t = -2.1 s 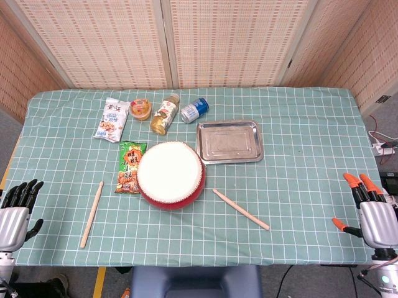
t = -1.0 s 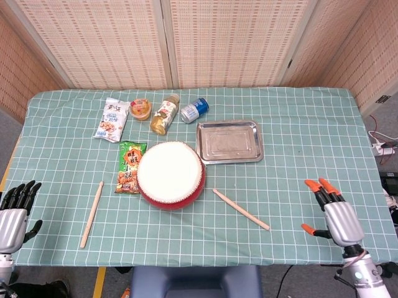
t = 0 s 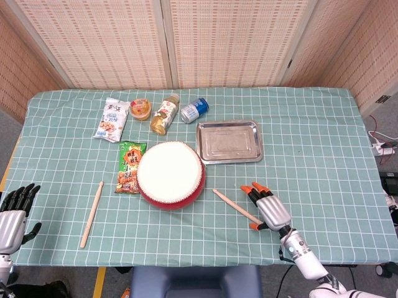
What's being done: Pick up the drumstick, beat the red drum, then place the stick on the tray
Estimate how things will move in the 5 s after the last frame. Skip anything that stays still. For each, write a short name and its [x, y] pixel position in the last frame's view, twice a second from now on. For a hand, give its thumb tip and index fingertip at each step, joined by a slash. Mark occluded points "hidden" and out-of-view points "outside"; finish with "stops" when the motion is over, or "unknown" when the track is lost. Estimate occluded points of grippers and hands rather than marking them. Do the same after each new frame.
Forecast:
wooden drumstick: [241, 209] [245, 204] [249, 198] [249, 198] [249, 198] [249, 198] [251, 190] [259, 180] [265, 176] [270, 179] [277, 191]
left robot hand: [40, 223]/[40, 186] [39, 224]/[39, 187] [39, 224]/[39, 186] [35, 227]/[34, 189] [35, 227]/[34, 189] [34, 228]/[34, 190] [32, 228]/[32, 190] [36, 228]/[37, 189] [34, 230]/[35, 192] stops
right robot hand: [251, 225]/[242, 187] [262, 214]/[257, 176] [251, 209]/[246, 182] [233, 201]/[231, 188] [235, 200]/[233, 191] [235, 199]/[234, 194] [239, 192]/[239, 186] [256, 175]/[261, 166] [265, 170]/[263, 162] [267, 175]/[262, 166] [262, 190]/[260, 182]

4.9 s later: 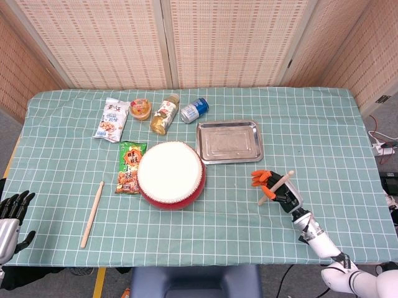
wooden drumstick: [276, 188] [279, 199] [279, 199] [276, 198] [273, 197] [274, 192] [264, 178] [229, 157] [208, 147] [203, 143] [203, 145]
right robot hand: [263, 187]/[261, 179] [259, 194]/[260, 189] [257, 194]/[261, 191] [251, 196]/[260, 195] [248, 197]/[263, 197] [250, 190]/[266, 192] [246, 171]/[262, 174] [222, 149]/[232, 152] [207, 143]/[213, 148] [207, 145]/[212, 149] [207, 148]/[213, 150]

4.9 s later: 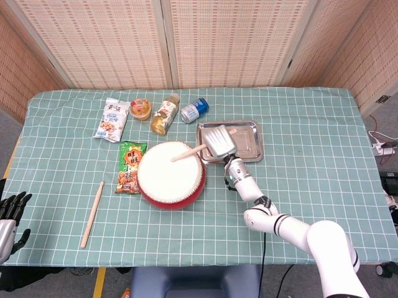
wooden drumstick: [204, 146] [201, 141] [202, 143] [206, 151] [204, 144] [204, 141] [206, 148] [214, 143] [235, 142] [231, 145] [231, 151]
right robot hand: [208, 148]/[213, 151] [204, 144]/[210, 147] [206, 145]/[211, 149] [209, 152]/[215, 156] [206, 147]/[215, 150] [206, 145]/[216, 148] [209, 150]/[217, 153] [217, 146]/[225, 149] [237, 146]/[245, 149] [232, 155]/[237, 146] [234, 145]/[234, 129]

